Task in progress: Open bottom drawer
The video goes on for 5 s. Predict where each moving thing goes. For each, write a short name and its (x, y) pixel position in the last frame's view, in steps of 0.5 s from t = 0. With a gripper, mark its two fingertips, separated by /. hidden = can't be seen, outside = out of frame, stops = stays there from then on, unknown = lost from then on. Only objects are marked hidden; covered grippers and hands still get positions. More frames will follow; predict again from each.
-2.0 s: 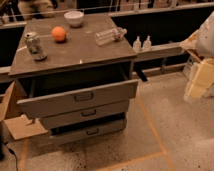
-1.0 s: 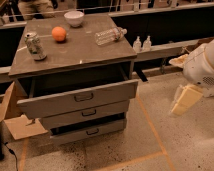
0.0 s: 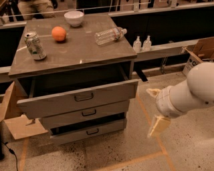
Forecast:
white gripper with yellow fingers: (147, 90)/(149, 137) (133, 105)/(139, 148) (129, 111)/(134, 151) (129, 111)/(131, 148) (129, 112)/(129, 145) (125, 109)/(123, 141) (119, 111)/(119, 140) (117, 119)/(117, 147) (117, 120)/(117, 148) (115, 120)/(116, 147) (112, 120)/(115, 147)

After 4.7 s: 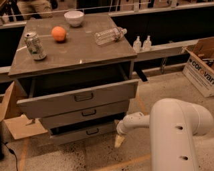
grey drawer with black handle: (89, 129) (89, 129) (89, 129) (89, 129) (89, 129) (89, 129) (89, 130) (89, 132) (90, 135) stops
white gripper with yellow fingers: (114, 120)/(116, 147) (111, 120)/(115, 147) (109, 120)/(114, 145) (107, 120)/(113, 144) (107, 120)/(113, 143) (107, 120)/(112, 141) (107, 121)/(109, 136) (107, 125)/(109, 134) (111, 131)/(112, 137) (113, 133)/(114, 140) (111, 128)/(114, 138)

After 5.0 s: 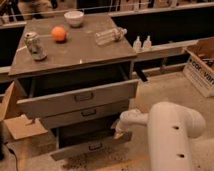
grey drawer with black handle: (91, 137) (91, 137) (91, 137) (91, 137) (91, 137) (91, 137) (91, 139) (92, 142) (93, 145) (94, 148) (94, 149)
white gripper with yellow fingers: (111, 128)/(114, 138) (111, 129)/(112, 134) (110, 129)/(111, 131) (109, 128)/(110, 131) (109, 129)/(110, 132) (108, 131)/(110, 134) (110, 135)/(111, 138) (111, 140)/(113, 143) (113, 148)/(114, 151) (115, 156)/(116, 160) (119, 156)/(121, 159)

